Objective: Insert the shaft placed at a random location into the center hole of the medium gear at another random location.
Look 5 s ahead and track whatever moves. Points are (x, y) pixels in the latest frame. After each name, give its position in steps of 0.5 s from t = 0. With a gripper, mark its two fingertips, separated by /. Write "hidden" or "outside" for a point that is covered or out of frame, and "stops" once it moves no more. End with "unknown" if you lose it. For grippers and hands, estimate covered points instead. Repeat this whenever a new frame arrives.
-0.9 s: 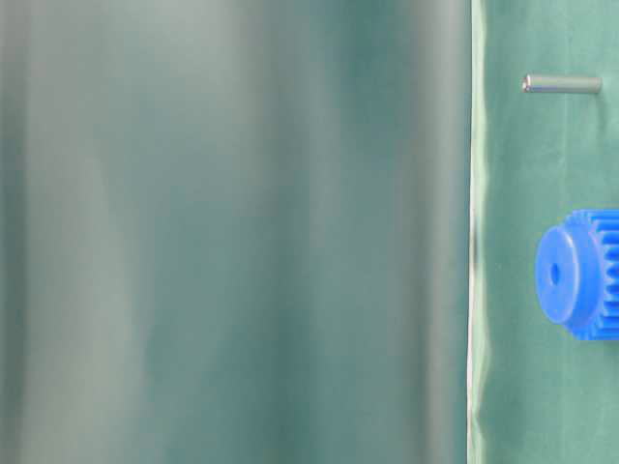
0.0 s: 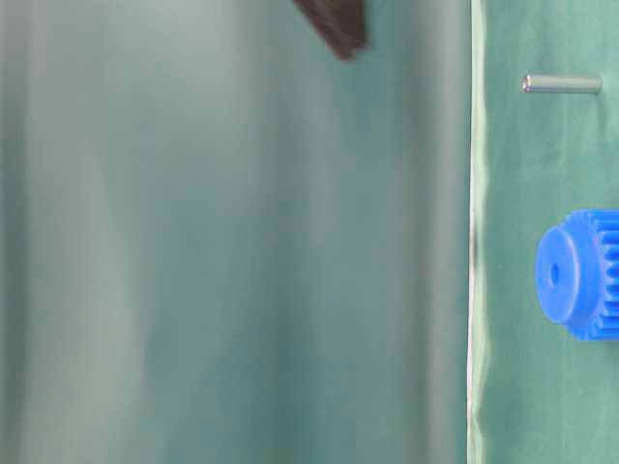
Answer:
silver metal shaft: (562, 84) (562, 84) (562, 84) (563, 85) (520, 90) (489, 116) (488, 154) (488, 246) (505, 270) (525, 272) (544, 274)
black robot gripper: (362, 48)/(346, 59) (518, 92)/(488, 90) (536, 94)/(514, 92) (541, 95)/(529, 93) (498, 100)/(489, 98) (465, 126)/(457, 124) (462, 165)/(454, 163) (461, 258)/(456, 255) (478, 283)/(473, 279) (499, 286)/(494, 281) (519, 289)/(514, 283)

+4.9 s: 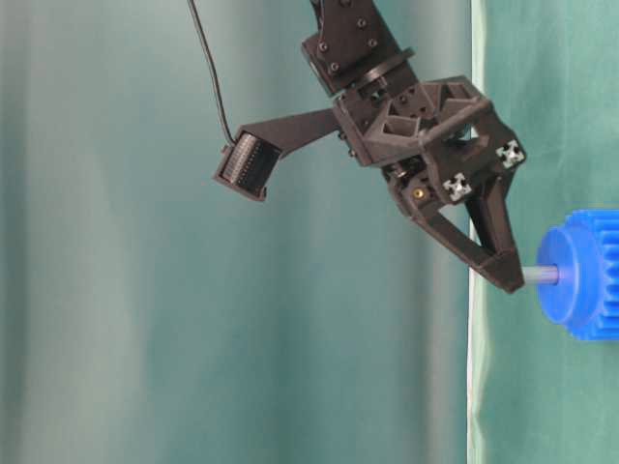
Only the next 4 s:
silver metal shaft: (541, 275) (556, 274) (572, 274) stops
black robot gripper: (516, 289)/(511, 283) (532, 287)/(527, 281) (548, 286)/(543, 279) (551, 287)/(546, 279) (553, 295)/(545, 270) (490, 278)/(483, 255) (412, 222)/(410, 204) (341, 112)/(344, 94) (297, 44)/(304, 25)

